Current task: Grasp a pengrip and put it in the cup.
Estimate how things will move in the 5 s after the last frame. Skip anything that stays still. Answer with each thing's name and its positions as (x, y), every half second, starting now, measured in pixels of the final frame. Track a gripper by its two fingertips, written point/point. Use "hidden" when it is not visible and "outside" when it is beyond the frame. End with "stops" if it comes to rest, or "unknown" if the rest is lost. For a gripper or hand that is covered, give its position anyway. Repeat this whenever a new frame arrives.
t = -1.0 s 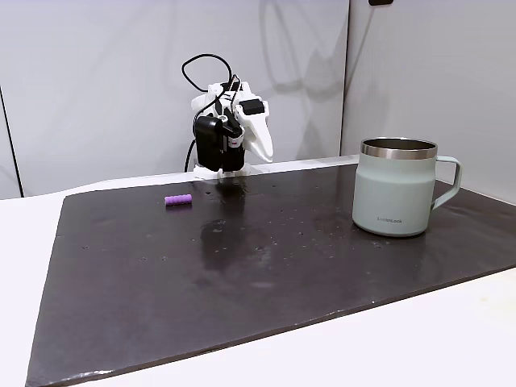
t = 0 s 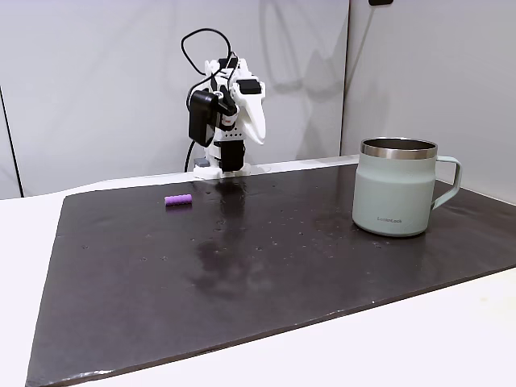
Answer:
purple pen grip: (178, 200) (178, 200) (178, 200) (178, 200) (178, 200) (178, 200) (176, 161) (195, 97) (252, 81) (330, 88) (394, 99)
white robot gripper: (263, 142)/(261, 144) (228, 149)/(226, 149) (192, 156)/(191, 153) (181, 178)/(181, 173) (175, 204)/(177, 196) (180, 204)/(179, 199) (177, 165)/(177, 160) (196, 98)/(195, 96) (254, 81)/(251, 82) (332, 88)/(327, 90) (398, 99)/(390, 101)

